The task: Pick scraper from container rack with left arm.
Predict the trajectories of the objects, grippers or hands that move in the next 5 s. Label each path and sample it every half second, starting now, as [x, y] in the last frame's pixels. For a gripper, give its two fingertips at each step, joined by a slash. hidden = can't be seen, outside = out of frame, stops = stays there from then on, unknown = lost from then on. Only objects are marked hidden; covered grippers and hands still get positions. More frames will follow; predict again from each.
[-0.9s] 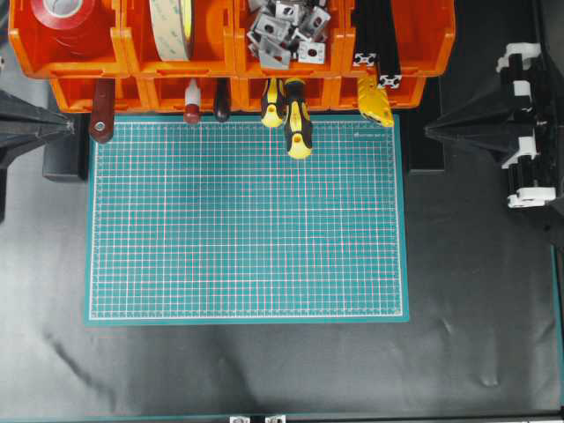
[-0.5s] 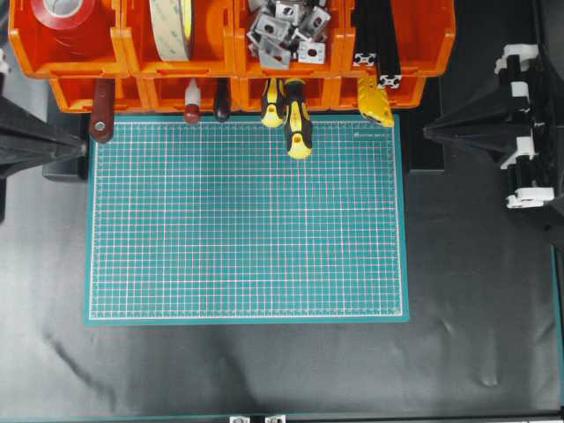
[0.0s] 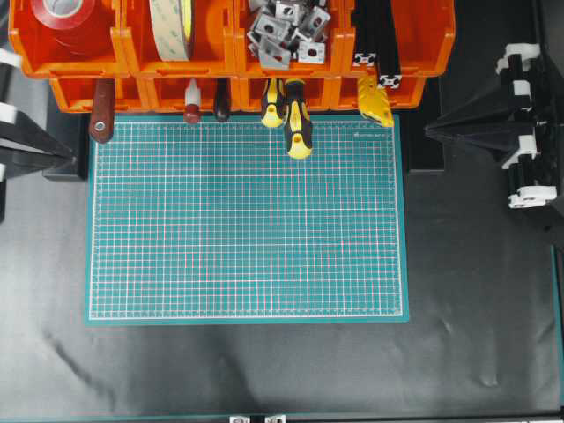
scraper with wooden handle: [105, 76] [105, 76] [105, 76] [105, 76] [105, 76] [105, 76] [105, 75] [104, 81] [101, 126] [140, 224] [209, 232]
robot's left gripper: [75, 150]/[73, 156] [59, 119]/[60, 125] [89, 148]/[90, 153] [107, 162]/[108, 168] [110, 110]/[120, 171] [91, 91]/[100, 152] [105, 86]/[113, 146] [108, 93]/[113, 122] [92, 119]/[94, 138] [105, 255]/[104, 274] [216, 265]/[208, 280]
robot's right gripper: [427, 135]/[427, 124] [429, 134]/[428, 124] [429, 134]/[428, 124] [429, 135]/[428, 125] [432, 136]/[431, 126] [431, 139]/[431, 129] [431, 140]/[431, 130] [432, 140]/[431, 130] [434, 142]/[433, 132] [441, 139]/[440, 129] [448, 137]/[447, 128]

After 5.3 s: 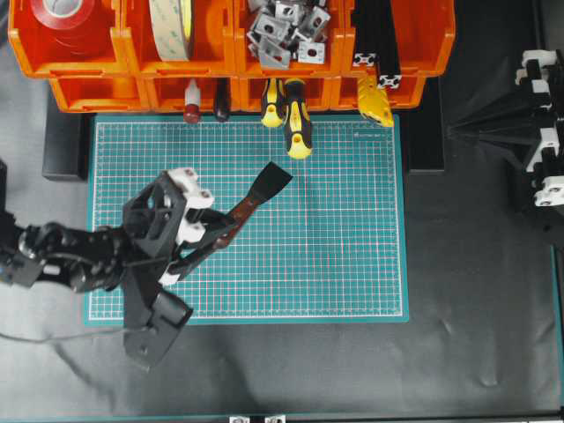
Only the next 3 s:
scraper with wooden handle: [244, 211] [255, 199] [257, 202] [254, 208] [240, 202] [239, 204] [237, 205]
robot's left gripper: [236, 224]/[228, 238] [253, 209]/[245, 224] [262, 187]/[240, 237] [233, 202]/[236, 266] [198, 204]/[214, 261] [178, 206]/[183, 269] [43, 124]/[28, 203]

